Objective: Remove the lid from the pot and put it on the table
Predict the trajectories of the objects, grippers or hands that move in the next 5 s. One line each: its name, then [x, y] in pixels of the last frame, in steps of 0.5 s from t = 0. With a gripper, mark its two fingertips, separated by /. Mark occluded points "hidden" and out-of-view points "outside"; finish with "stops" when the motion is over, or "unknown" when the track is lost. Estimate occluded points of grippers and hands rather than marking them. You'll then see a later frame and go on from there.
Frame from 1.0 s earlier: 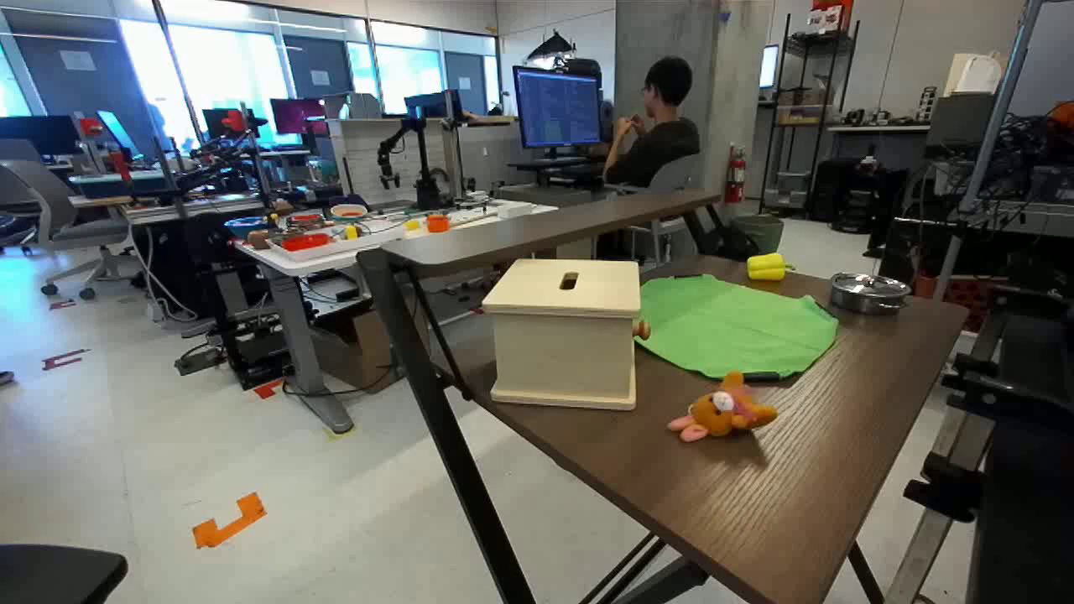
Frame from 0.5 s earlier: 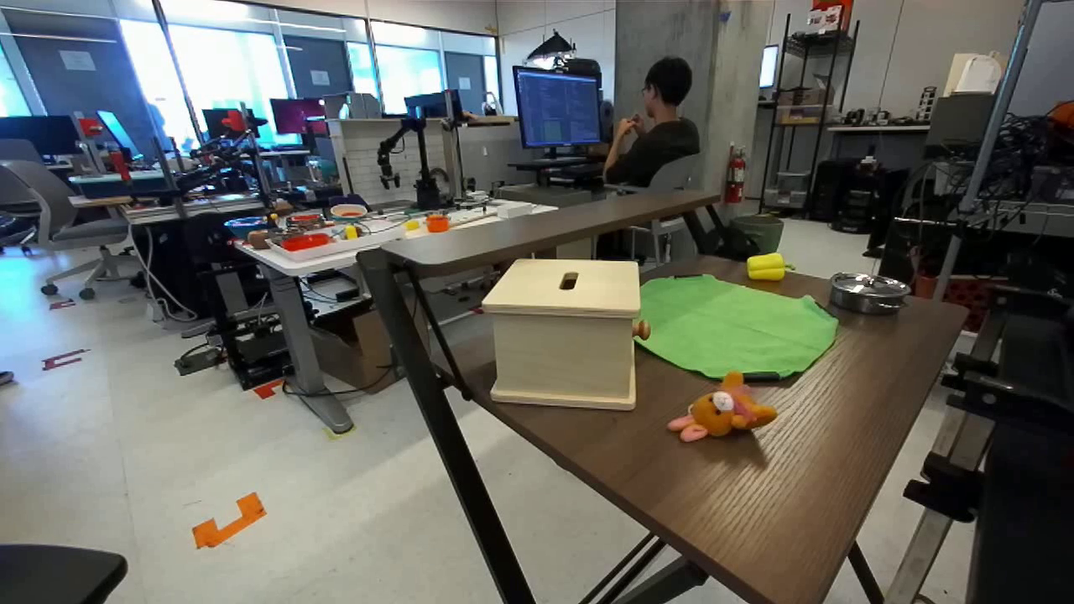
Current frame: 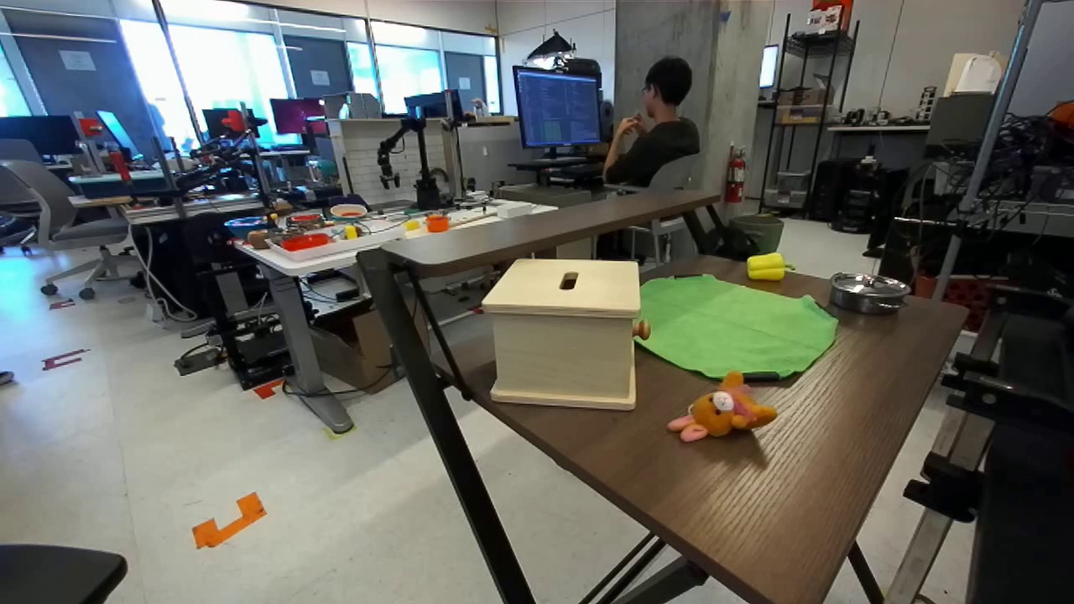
silver pot lid: [869, 284] [869, 284] [869, 284] [869, 284] [869, 284] [870, 282] [870, 280] [873, 281] [885, 296] [896, 310] [905, 322]
gripper: outside [990, 125]/[948, 129] [940, 206]/[895, 207] [932, 251]/[888, 257] [923, 268]/[882, 277] [898, 278]/[868, 285] [878, 279]/[869, 281] [879, 276]/[870, 278] [886, 258]/[880, 261] [895, 295]/[891, 300] [917, 333]/[913, 338]

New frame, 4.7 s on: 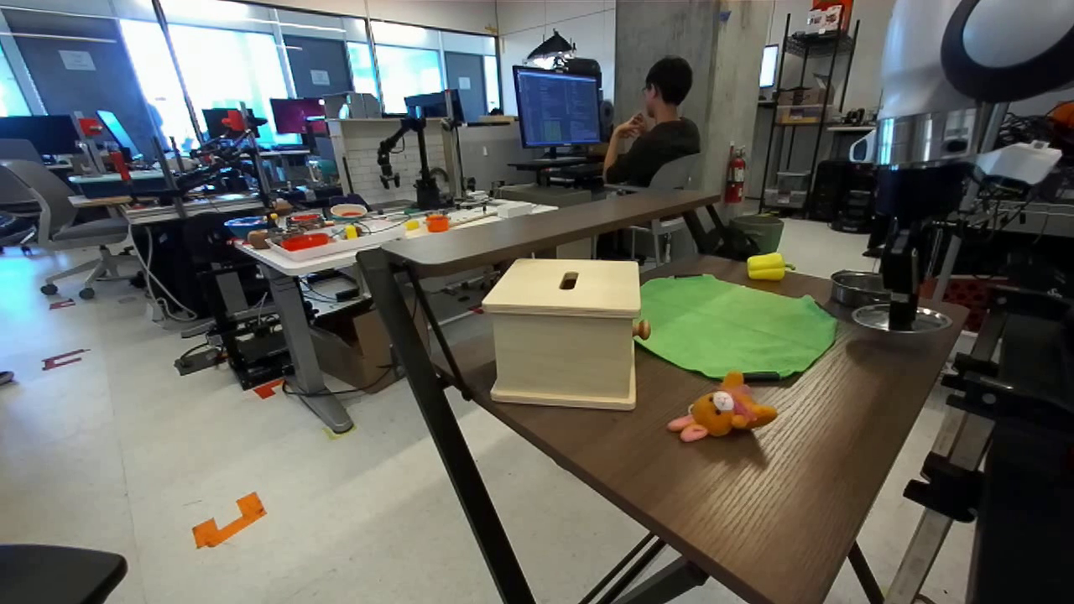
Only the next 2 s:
gripper: [905, 314]/[901, 319] [921, 336]/[917, 342] [914, 326]/[910, 332] [914, 325]/[906, 336] [914, 310]/[896, 334]

